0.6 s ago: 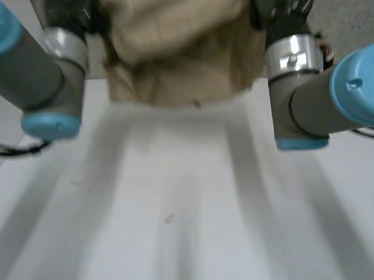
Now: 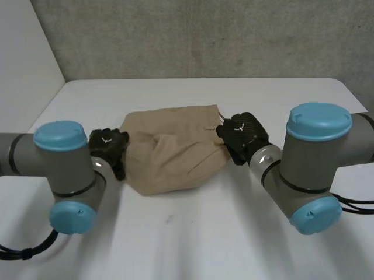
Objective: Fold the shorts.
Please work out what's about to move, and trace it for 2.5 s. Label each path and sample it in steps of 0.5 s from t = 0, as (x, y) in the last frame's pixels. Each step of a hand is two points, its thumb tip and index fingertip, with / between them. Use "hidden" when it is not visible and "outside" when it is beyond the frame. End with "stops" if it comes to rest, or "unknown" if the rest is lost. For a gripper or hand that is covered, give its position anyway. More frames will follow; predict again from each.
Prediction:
khaki shorts: (175, 148) (175, 148) (175, 144) (176, 128) (167, 61) (178, 111)
left black-gloved robot hand: (120, 177)/(127, 139) (127, 195)/(137, 160) (136, 189)/(145, 159) (134, 165)/(138, 143) outside outside
right black-gloved robot hand: (238, 162)/(219, 131) (242, 164)/(232, 135) (241, 169)/(231, 139) (248, 145)/(237, 118) (284, 20)/(271, 3) (292, 13)/(276, 0)

